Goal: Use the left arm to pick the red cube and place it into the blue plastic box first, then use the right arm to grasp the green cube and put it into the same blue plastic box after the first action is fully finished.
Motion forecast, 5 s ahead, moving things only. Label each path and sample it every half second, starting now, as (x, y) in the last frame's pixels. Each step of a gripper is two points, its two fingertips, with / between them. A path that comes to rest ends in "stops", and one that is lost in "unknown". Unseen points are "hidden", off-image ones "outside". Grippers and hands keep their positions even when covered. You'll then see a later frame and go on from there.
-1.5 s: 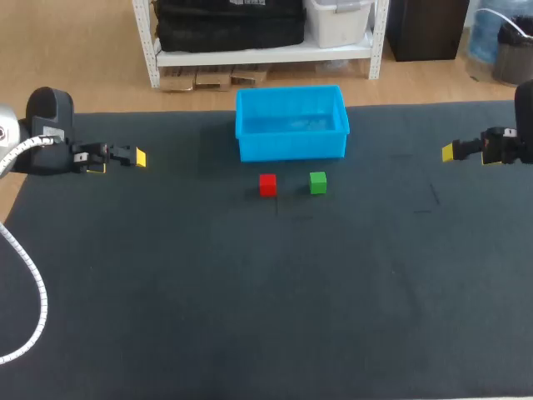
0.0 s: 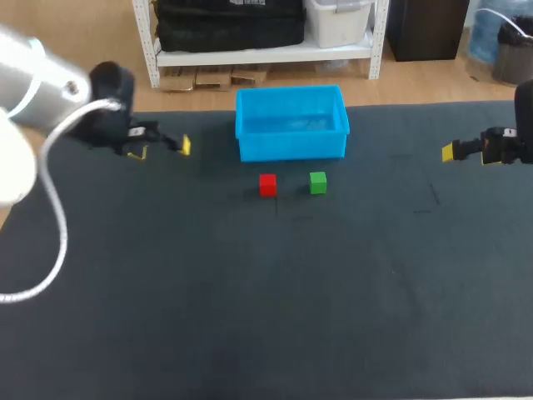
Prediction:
red cube: (267, 185) (267, 185) (267, 185) (267, 185) (267, 185) (267, 185) (267, 185) (267, 185) (267, 185) (267, 180) (265, 168)
robot's left gripper: (142, 154)/(183, 152) (162, 153)/(207, 150) (162, 152)/(208, 150) (184, 147)/(231, 142) (211, 151)/(258, 146) (230, 160)/(276, 156) (235, 169)/(279, 167) (238, 180)/(281, 178) (239, 188)/(282, 186) (253, 188)/(268, 187) (255, 182)/(270, 182)

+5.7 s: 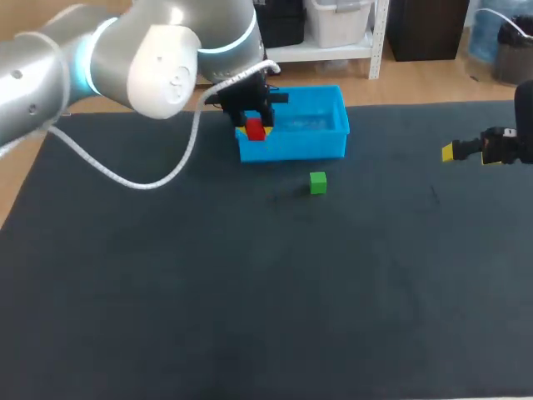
red cube: (255, 129) (245, 124) (243, 113) (248, 102) (253, 97) (259, 102) (263, 115) (267, 127) stops
robot's left gripper: (247, 131)/(262, 131) (236, 130)/(252, 131) (235, 108)/(250, 110) (240, 102)/(254, 105) (245, 91)/(259, 94) (253, 102)/(266, 104) (257, 110)/(269, 112) (252, 109)/(278, 113) (245, 92)/(282, 99) (227, 97)/(266, 105) (197, 129)/(238, 136)

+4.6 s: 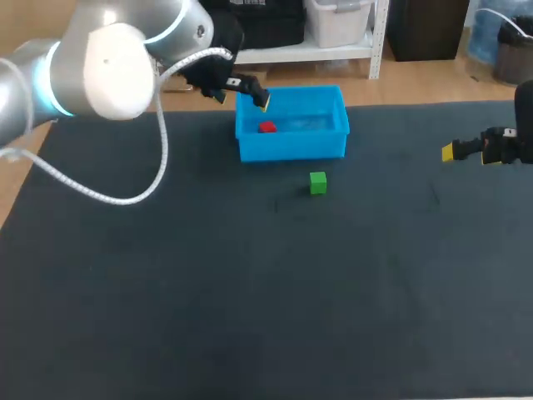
robot's left gripper: (222, 101)/(261, 109) (192, 136)/(233, 144) (169, 162)/(206, 175) (170, 170)/(203, 184) (169, 173)/(199, 190) stops
robot's right gripper: (444, 158)/(481, 161) (444, 158)/(481, 161) (444, 158)/(481, 160) (444, 158)/(481, 160) (444, 158)/(481, 160) (419, 145)/(458, 139) (379, 145)/(424, 140) (355, 144)/(402, 140) (357, 150)/(406, 146) (328, 152)/(379, 145) (323, 150)/(372, 147)

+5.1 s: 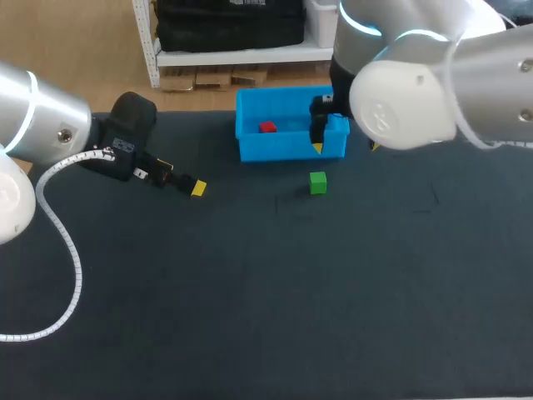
green cube: (317, 182) (317, 182) (317, 182) (317, 182) (317, 182) (317, 182) (317, 182) (319, 181) (318, 162) (318, 140) (319, 132)
robot's right gripper: (322, 152)/(371, 148) (312, 159)/(359, 153) (305, 171)/(350, 164) (305, 181)/(348, 175) (301, 189)/(342, 182) (299, 191)/(341, 184) (299, 192)/(336, 185) (310, 189)/(325, 187) (308, 167)/(323, 165) (309, 146)/(325, 144) (307, 138)/(323, 137)

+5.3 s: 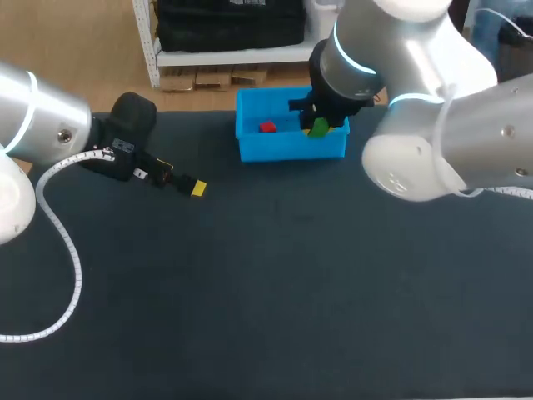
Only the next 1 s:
green cube: (319, 127) (316, 121) (310, 114)
robot's right gripper: (308, 132)/(324, 131) (306, 124)/(322, 123) (299, 117)/(314, 116)

